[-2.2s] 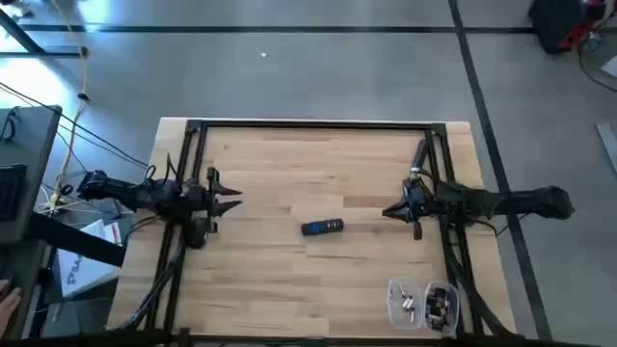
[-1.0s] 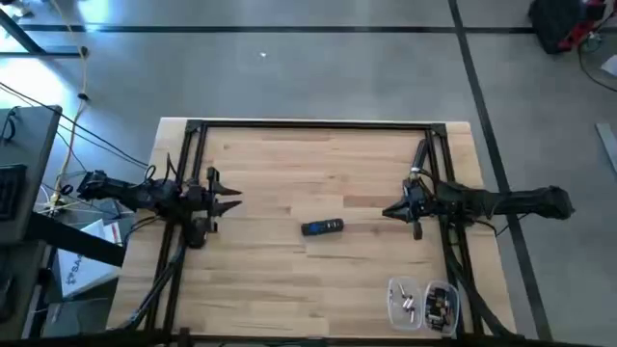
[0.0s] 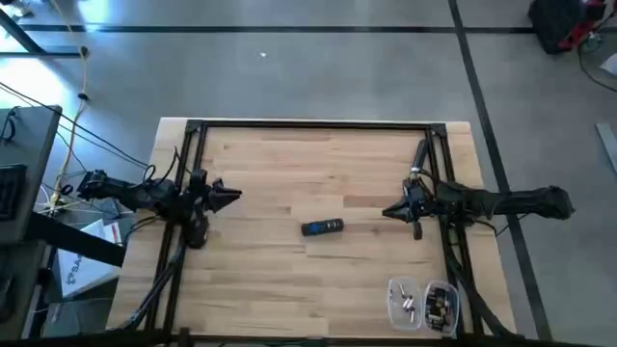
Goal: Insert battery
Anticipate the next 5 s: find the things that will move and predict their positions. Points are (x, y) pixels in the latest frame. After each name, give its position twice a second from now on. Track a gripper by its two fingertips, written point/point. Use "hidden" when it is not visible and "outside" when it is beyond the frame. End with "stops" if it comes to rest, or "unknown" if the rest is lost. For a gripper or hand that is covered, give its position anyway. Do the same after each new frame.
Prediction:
left gripper: (242, 192)/(240, 197) (248, 182)/(249, 189) (268, 197)/(269, 206) (288, 211)/(289, 224) (306, 223)/(306, 238) (312, 223)/(311, 237) stops
right gripper: (382, 212)/(382, 215) (382, 212)/(382, 215) (382, 212)/(382, 215) (382, 212)/(382, 215) (382, 212)/(382, 215) (382, 212)/(382, 215) (382, 212)/(382, 215) (382, 212)/(382, 215) (381, 210)/(381, 213) (381, 208)/(381, 211) (370, 204)/(370, 207)

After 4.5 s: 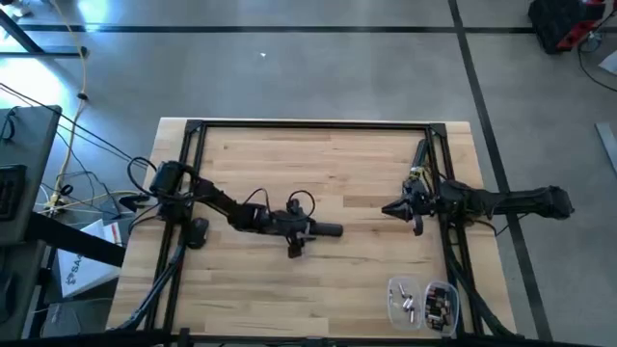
black flashlight cap: (333, 229) (333, 229) (333, 229) (332, 230) (332, 230) (336, 230) (341, 229) (349, 228) (357, 227) stops
right gripper: (381, 208)/(381, 211) (370, 204)/(370, 207) (347, 213)/(347, 217) (327, 223)/(327, 229) (330, 224)/(330, 235) (334, 224)/(334, 235) (341, 223)/(341, 234) (348, 222)/(349, 234) (367, 223)/(366, 241) (389, 252)/(386, 272) (396, 285)/(394, 292)

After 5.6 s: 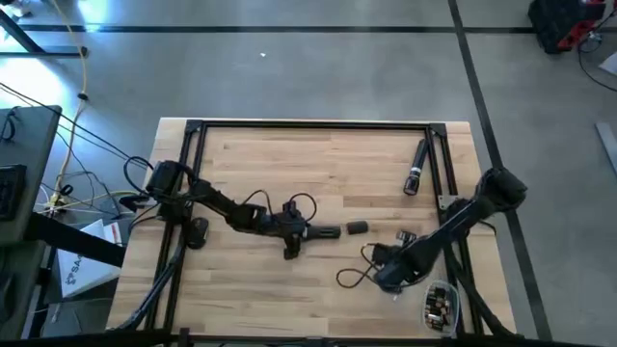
clear plastic container: (396, 276) (389, 241) (371, 209) (342, 190) (326, 183) (324, 183) (322, 182) (321, 183) (328, 179) (335, 174) (335, 174)
silver battery: hidden hidden hidden hidden hidden hidden (311, 186) (311, 187) (319, 185) (323, 179) (322, 179)
right gripper: (390, 263)/(392, 267) (379, 231)/(380, 235) (360, 200)/(361, 204) (335, 181)/(335, 185) (320, 173)/(320, 177) (319, 171)/(318, 175) (319, 169)/(318, 174) (321, 171)/(320, 176) (332, 172)/(331, 179) stops

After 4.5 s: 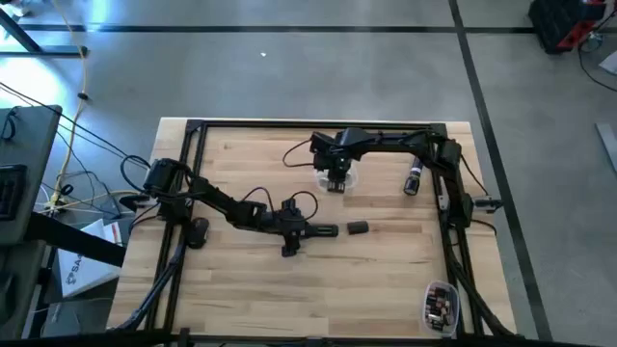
right gripper: (332, 169)/(331, 179) (331, 169)/(330, 178) (331, 170)/(330, 177) (331, 171)/(330, 176) (330, 180)/(329, 185) (326, 206)/(326, 212) (324, 224)/(324, 230) (325, 224)/(325, 232) (327, 212)/(327, 220) (331, 191)/(331, 199) (335, 173)/(334, 182)

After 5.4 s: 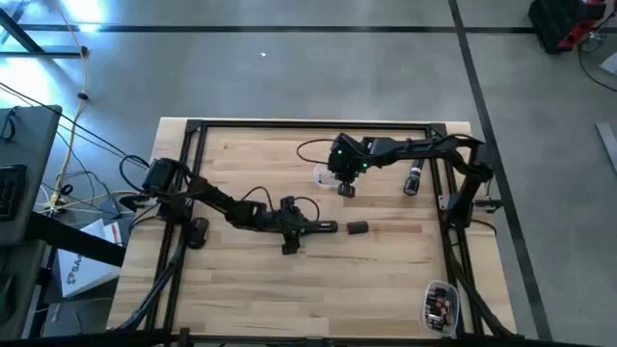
silver battery: (322, 181) (323, 184) (322, 187) (323, 187) (323, 187) (323, 187) (322, 187) (320, 187) (321, 187) (326, 188) (334, 188)
right gripper: (339, 172)/(337, 180) (342, 179)/(340, 187) (341, 181)/(340, 189) (342, 179)/(341, 186) (343, 181)/(342, 188) (343, 179)/(341, 187) (341, 180)/(339, 187) (339, 181)/(337, 187) (337, 180)/(336, 185) (333, 193)/(332, 197) (326, 216)/(326, 221)

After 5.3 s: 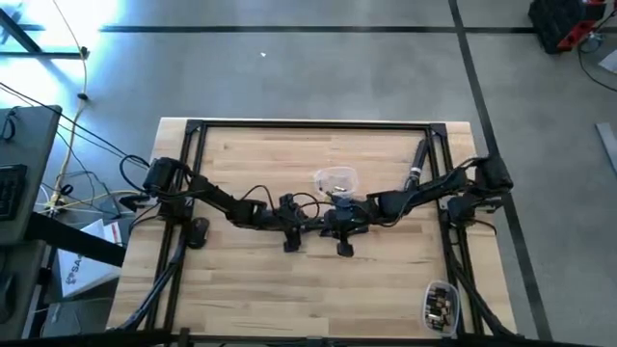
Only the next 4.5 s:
right gripper: (322, 230)/(322, 235) (324, 219)/(324, 224) (323, 219)/(323, 224) (322, 219)/(322, 224) (322, 219)/(322, 224) (327, 217)/(327, 222) (318, 219)/(318, 223) (322, 219)/(322, 223) (332, 219)/(332, 224) (351, 218)/(353, 226)

